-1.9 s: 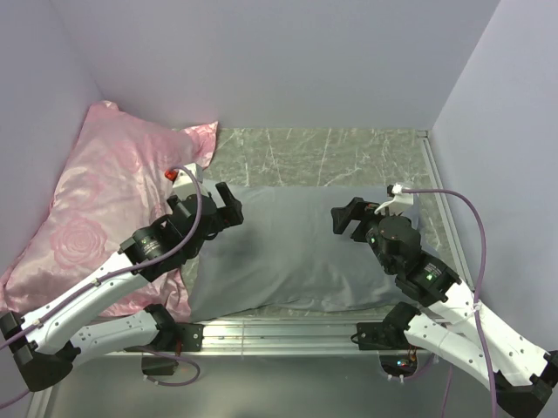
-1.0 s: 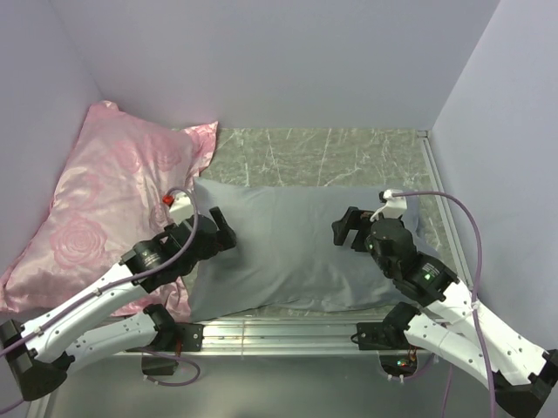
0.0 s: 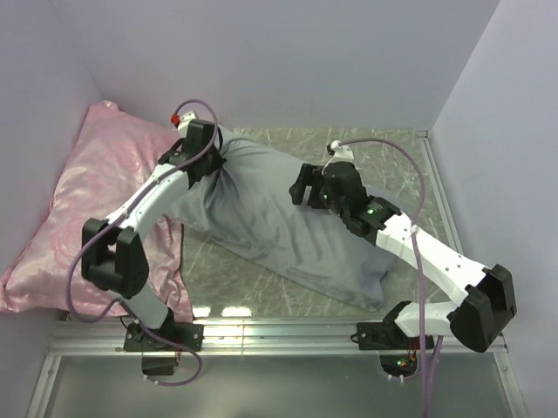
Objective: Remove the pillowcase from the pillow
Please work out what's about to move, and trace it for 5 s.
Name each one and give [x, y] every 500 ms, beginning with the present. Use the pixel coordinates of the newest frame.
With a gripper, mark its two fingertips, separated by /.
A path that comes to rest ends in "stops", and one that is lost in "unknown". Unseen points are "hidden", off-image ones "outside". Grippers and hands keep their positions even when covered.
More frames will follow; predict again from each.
robot's left gripper: [217, 163]/[217, 163] [212, 148]/[239, 140] [269, 169]/[298, 171] [298, 203]/[303, 204] [303, 207]/[315, 210] [332, 228]/[355, 241] [347, 236]/[349, 237] [331, 216]/[331, 216] [316, 214]/[316, 214] [313, 220]/[332, 229] [331, 232]/[359, 245]
robot's right gripper: [292, 189]/[317, 192] [350, 199]/[376, 209] [358, 240]/[381, 253] [355, 240]/[370, 250] [359, 224]/[359, 224] [384, 210]/[403, 228] [385, 224]/[404, 243] [369, 232]/[390, 251] [352, 224]/[370, 238] [341, 213]/[341, 213] [336, 214]/[336, 214]

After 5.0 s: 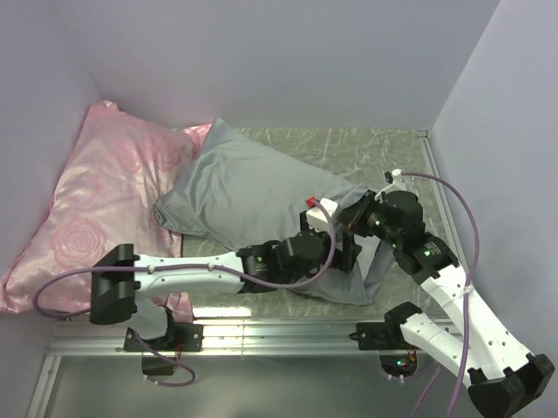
grey pillowcase: [281, 211] [280, 210] [276, 206] [271, 201] [271, 202] [272, 203] [292, 203] [307, 200] [313, 197] [325, 196] [334, 192]
white pillow: [281, 211] [281, 211] [278, 207] [276, 201] [276, 202] [276, 203] [295, 203] [310, 199] [316, 196] [328, 194] [335, 188]
robot's left gripper: [332, 233]/[360, 247] [341, 241]/[341, 241] [312, 237]/[312, 237] [304, 225]/[304, 225] [305, 233]/[305, 233] [306, 239]/[306, 239] [312, 239]/[329, 244] [322, 229]/[345, 244] [329, 241]/[336, 245] [300, 229]/[300, 229] [274, 195]/[274, 195]
robot's right gripper: [335, 214]/[335, 214] [338, 213]/[339, 214] [350, 220]/[368, 227] [342, 252]/[362, 263] [342, 242]/[361, 253] [336, 244]/[354, 255] [354, 231]/[354, 231] [368, 194]/[368, 194] [367, 183]/[367, 183] [381, 163]/[381, 163] [388, 143]/[388, 143]

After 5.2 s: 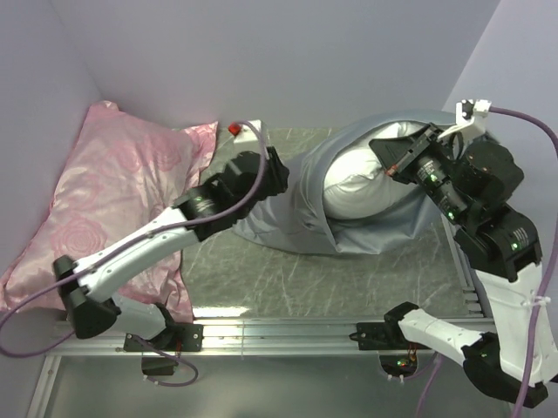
grey pillowcase: [337, 188] [306, 167] [305, 167] [305, 170] [305, 169] [302, 167] [299, 164] [298, 163] [297, 163] [291, 164] [278, 166]
white pillow: [337, 184] [310, 164] [308, 164] [308, 166] [308, 166] [307, 161] [305, 158] [303, 156] [300, 156] [296, 158] [287, 161]
robot's left gripper: [277, 172]/[288, 171] [279, 145]/[310, 167] [306, 163]/[332, 192] [317, 164]/[337, 192] [324, 171]/[325, 172] [300, 153]/[300, 154] [289, 148]/[290, 148] [275, 144]/[276, 144] [272, 145]/[273, 145] [275, 152]/[276, 152] [276, 151]/[277, 151]
robot's right gripper: [370, 140]/[370, 140] [327, 132]/[327, 132] [322, 138]/[322, 138] [327, 143]/[327, 143] [329, 141]/[334, 143] [382, 131]/[407, 136] [373, 159]/[399, 168] [392, 142]/[402, 147] [403, 130]/[403, 130] [400, 141]/[400, 141] [361, 161]/[361, 161]

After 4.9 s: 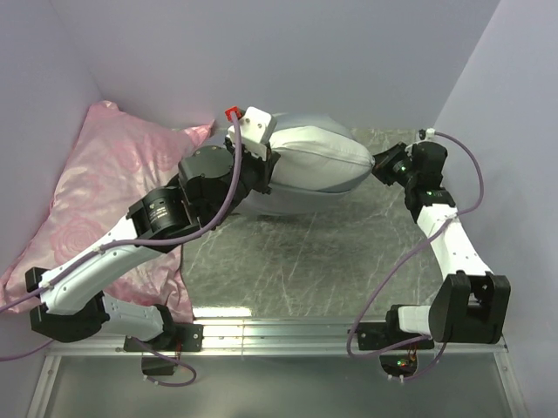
grey pillowcase: [279, 165] [272, 167] [264, 169] [260, 170] [263, 170] [263, 176] [267, 179] [269, 181] [269, 181] [271, 180] [282, 177]
white pillow: [288, 161] [283, 163] [279, 163] [278, 164] [281, 168] [277, 181] [278, 186] [279, 187] [279, 187] [283, 186] [298, 180]
robot's left gripper: [276, 151]/[277, 151] [278, 144]/[279, 144] [281, 136]/[281, 137] [284, 129]/[285, 130] [267, 153]/[267, 153] [301, 207]/[302, 207] [322, 238]/[322, 238] [325, 244]/[326, 244] [331, 246]/[331, 246] [340, 248]/[341, 248] [330, 205]/[351, 215]
robot's right gripper: [363, 161]/[363, 161] [346, 166]/[346, 166] [327, 171]/[327, 171] [310, 183]/[313, 186] [360, 172]/[369, 185] [379, 180]/[391, 198] [360, 217]/[370, 236] [358, 221]/[361, 240] [356, 219]/[357, 238] [353, 215]/[353, 215] [366, 183]/[366, 183]

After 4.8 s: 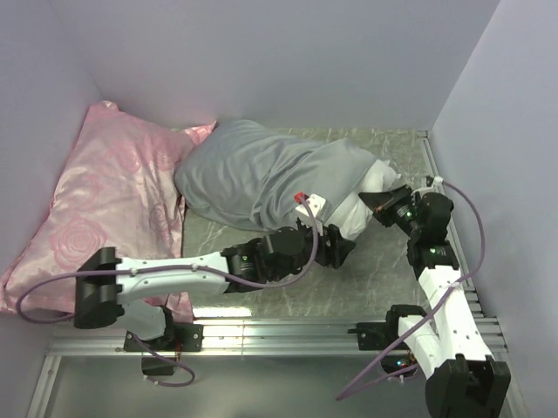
grey pillowcase: [274, 178] [297, 175] [302, 174] [303, 172] [309, 181] [324, 185] [325, 186] [325, 186] [326, 185] [323, 191] [350, 207]
white pillow: [289, 183] [313, 175] [316, 172] [318, 168] [333, 159] [342, 149] [340, 147] [339, 144] [339, 142] [348, 147] [369, 145]
robot's left gripper: [336, 232]/[354, 242] [279, 149]/[304, 148] [281, 128]/[302, 129] [304, 130]/[309, 131] [272, 131]/[272, 131] [279, 150]/[279, 150] [264, 159]/[284, 157] [283, 190]/[304, 193] [309, 206]/[309, 206] [305, 230]/[305, 230] [340, 242]/[340, 242]
robot's right gripper: [361, 194]/[361, 194] [371, 166]/[371, 166] [372, 157]/[372, 157] [373, 148]/[373, 148] [388, 120]/[388, 120] [395, 80]/[395, 80] [378, 79]/[378, 79] [371, 72]/[371, 72] [370, 72]/[370, 72] [394, 73]/[394, 73] [421, 66]/[421, 66]

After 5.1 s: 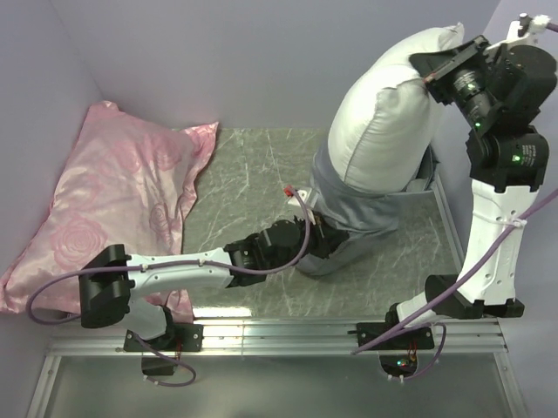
grey pillowcase: [359, 212] [344, 212] [340, 210] [340, 203] [364, 186] [362, 189] [344, 189] [347, 190] [356, 193] [360, 180] [337, 169]
white pillow: [376, 144] [323, 144] [312, 151] [301, 168] [306, 181] [305, 221] [304, 226] [306, 228] [312, 229] [298, 212] [259, 188]
robot's left gripper: [347, 234]/[347, 234] [320, 235]/[334, 237] [240, 183]/[265, 178] [238, 98]/[274, 95] [245, 133]/[263, 132] [236, 215]/[236, 215] [237, 242]/[237, 242] [240, 242]/[240, 242] [241, 241]/[241, 240] [232, 223]/[233, 222] [174, 174]/[174, 174]
robot's right gripper: [412, 57]/[412, 57] [298, 93]/[298, 93] [282, 107]/[282, 107] [269, 143]/[269, 143] [254, 171]/[254, 171] [246, 187]/[262, 184] [313, 128]/[336, 132] [311, 160]/[326, 158] [346, 141]/[346, 141] [396, 123]/[396, 123] [390, 127]/[390, 127]

